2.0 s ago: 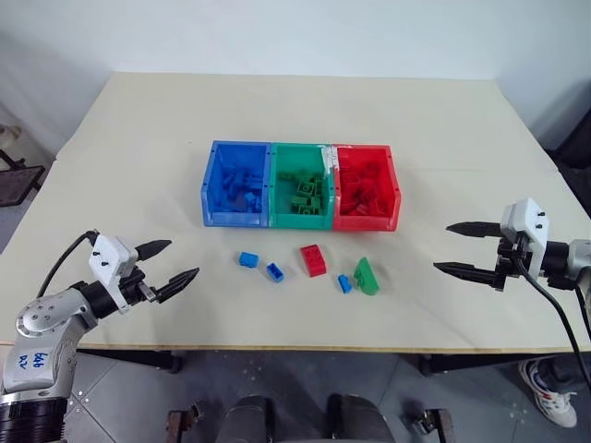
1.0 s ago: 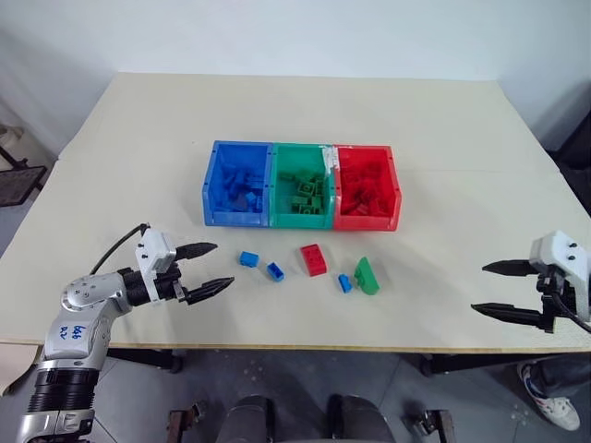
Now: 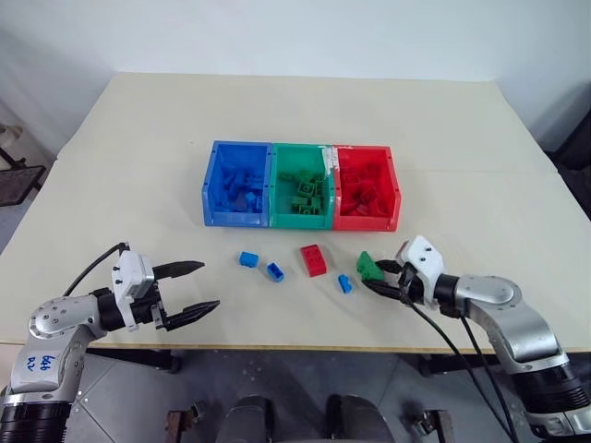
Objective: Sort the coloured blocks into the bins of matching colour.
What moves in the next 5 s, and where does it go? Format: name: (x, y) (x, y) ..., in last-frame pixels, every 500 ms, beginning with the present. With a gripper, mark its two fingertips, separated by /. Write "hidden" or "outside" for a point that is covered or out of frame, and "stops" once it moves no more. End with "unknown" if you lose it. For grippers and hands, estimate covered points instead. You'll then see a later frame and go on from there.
green curved block: (369, 268) (351, 205) (280, 198) (283, 197) (283, 197) (285, 198) (283, 198) (276, 198) hidden (274, 198) (276, 198)
small narrow blue block: (344, 283) (340, 283) (339, 283) (342, 283) (342, 283) (344, 283) (324, 256) (274, 188) (224, 191) stops
left gripper: (205, 264)/(220, 302) (198, 260)/(215, 295) (197, 253)/(216, 288) (200, 249)/(217, 284) (203, 258)/(214, 296) (199, 268)/(212, 308) (195, 266)/(210, 305) (193, 259)/(208, 297) (192, 258)/(210, 296) (193, 258)/(210, 295) (189, 263)/(202, 302)
right gripper: (372, 263)/(361, 281) (364, 203)/(349, 218) (313, 156)/(290, 188) (376, 250)/(370, 289) (390, 263)/(384, 303) (350, 268)/(344, 300) (321, 248)/(315, 265) (275, 181)/(264, 197) (223, 139)/(200, 171) (295, 201)/(287, 238) (312, 222)/(300, 256)

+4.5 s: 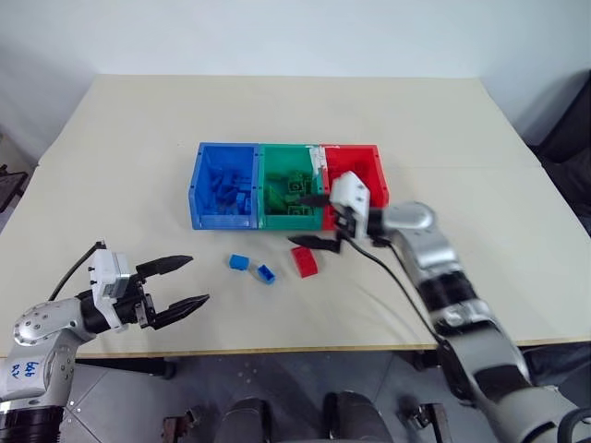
red block: (304, 261) (305, 261) (307, 260) (303, 255) (301, 250) (304, 240) (327, 210) (350, 179) (353, 175) (352, 175) (360, 176)
left gripper: (193, 258)/(210, 295) (189, 263)/(202, 302) (185, 269)/(195, 310) (174, 269)/(184, 314) (175, 266)/(187, 311) (180, 263)/(194, 307) (183, 258)/(197, 302) (186, 254)/(200, 296) (185, 252)/(198, 295) (195, 252)/(208, 293) (249, 256)/(271, 292)
right gripper: (295, 201)/(287, 238) (312, 222)/(300, 256) (328, 242)/(312, 274) (320, 244)/(300, 272) (309, 242)/(289, 266) (309, 230)/(287, 250) (337, 200)/(313, 223) (365, 170)/(338, 196) (390, 204)/(374, 237) (410, 243)/(407, 283) (394, 247)/(396, 292)

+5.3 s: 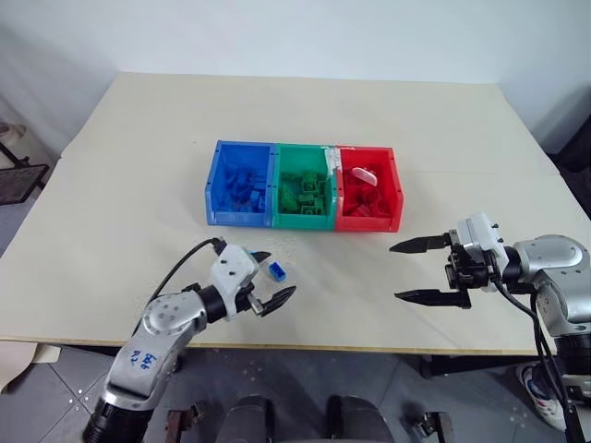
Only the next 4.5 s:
blue hollow block: (277, 271) (282, 272) (287, 274) (258, 200) (248, 170) stops
light blue block: (251, 258) hidden hidden (256, 258) (256, 258) (256, 258) (256, 258) (256, 258) (260, 247) (256, 202)
left gripper: (272, 254)/(296, 286) (276, 259)/(301, 286) (281, 267)/(303, 281) (249, 195)/(275, 199) (235, 169)/(265, 175) (230, 227)/(254, 252) (220, 251)/(241, 282) (239, 248)/(254, 269) (253, 240)/(266, 255) (239, 192)/(263, 210)
right gripper: (390, 249)/(394, 294) (395, 247)/(399, 292) (400, 246)/(404, 291) (403, 244)/(404, 288) (405, 224)/(401, 265) (407, 214)/(400, 254) (407, 217)/(402, 257) (408, 216)/(401, 255) (408, 216)/(400, 255) (406, 214)/(397, 253)

